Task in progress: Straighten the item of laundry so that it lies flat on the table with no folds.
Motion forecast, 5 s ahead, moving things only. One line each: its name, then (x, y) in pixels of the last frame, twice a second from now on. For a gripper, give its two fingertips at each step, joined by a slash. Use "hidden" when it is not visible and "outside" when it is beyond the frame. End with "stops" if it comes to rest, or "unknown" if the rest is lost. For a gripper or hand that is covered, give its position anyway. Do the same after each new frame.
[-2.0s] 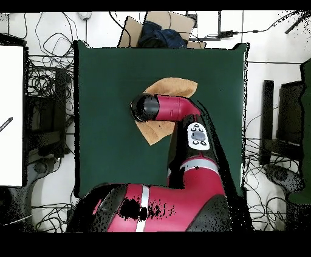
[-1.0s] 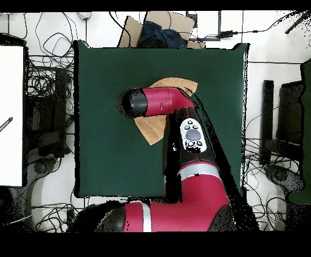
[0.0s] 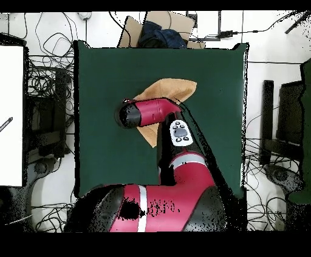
tan towel: (164, 110) (163, 110) (163, 110) (155, 108) (141, 105) (144, 105) (153, 106) (154, 106) (141, 105) (136, 106) (136, 106)
gripper: (136, 107)/(136, 107) (135, 108)/(135, 108) (135, 108)/(135, 108) (126, 109)/(126, 109) (112, 112)/(112, 112) (117, 110)/(117, 110) (129, 107)/(129, 107) (128, 107)/(128, 107) (112, 110)/(112, 110) (93, 113)/(93, 113) (100, 111)/(100, 111)

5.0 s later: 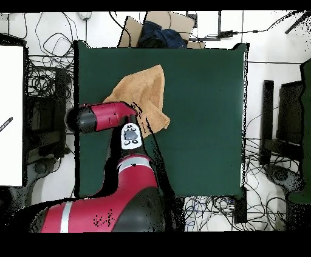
gripper: (100, 111)/(100, 111) (102, 109)/(102, 109) (104, 104)/(104, 104) (115, 109)/(115, 109) (122, 112)/(122, 112) (122, 109)/(122, 109) (126, 107)/(126, 107) (127, 103)/(127, 103) stops

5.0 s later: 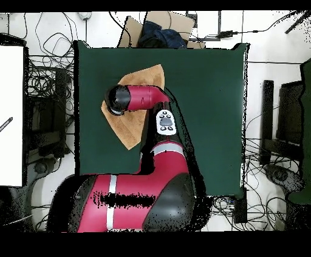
tan towel: (136, 106) (132, 106) (128, 107) stops
gripper: (126, 103)/(126, 103) (120, 103)/(120, 103) (111, 103)/(111, 103) (111, 103)/(111, 103) (112, 103)/(112, 103) (110, 104)/(110, 104) (105, 105)/(105, 105) (104, 105)/(104, 105) (105, 103)/(105, 103) (109, 98)/(109, 98) (115, 92)/(115, 92)

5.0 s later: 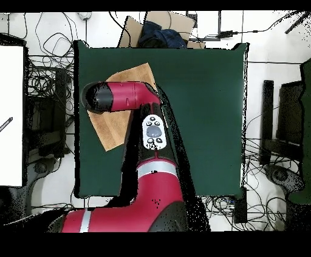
gripper: (113, 93)/(113, 93) (120, 94)/(120, 94) (127, 103)/(127, 103) (134, 109)/(134, 109) (140, 112)/(140, 112) (141, 112)/(141, 112) (143, 111)/(143, 111) (154, 113)/(154, 113) (168, 116)/(168, 116) (168, 116)/(168, 116) (160, 114)/(160, 114)

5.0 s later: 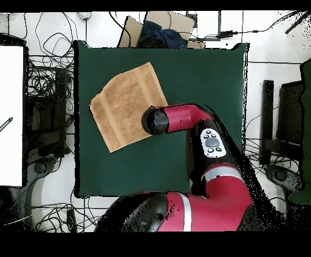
gripper: (160, 114)/(160, 114) (157, 114)/(157, 114) (153, 115)/(153, 115) (145, 118)/(145, 118) (143, 118)/(143, 118) (143, 117)/(143, 117) (145, 117)/(145, 117) (153, 115)/(153, 115) (155, 117)/(155, 117) (148, 118)/(148, 118) (140, 120)/(140, 120)

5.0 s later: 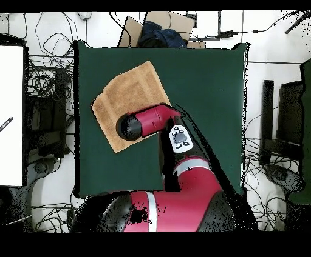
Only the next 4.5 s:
tan towel: (135, 107) (136, 107) (136, 107) (140, 106) (145, 106) (147, 106) (149, 107) (159, 108) (163, 109) (164, 109)
gripper: (140, 120)/(140, 120) (145, 121)/(145, 121) (146, 120)/(146, 120) (150, 119)/(150, 119) (158, 117)/(158, 117) (160, 117)/(160, 117) (163, 117)/(163, 117) (175, 116)/(175, 116) (180, 117)/(180, 117) (172, 114)/(172, 114)

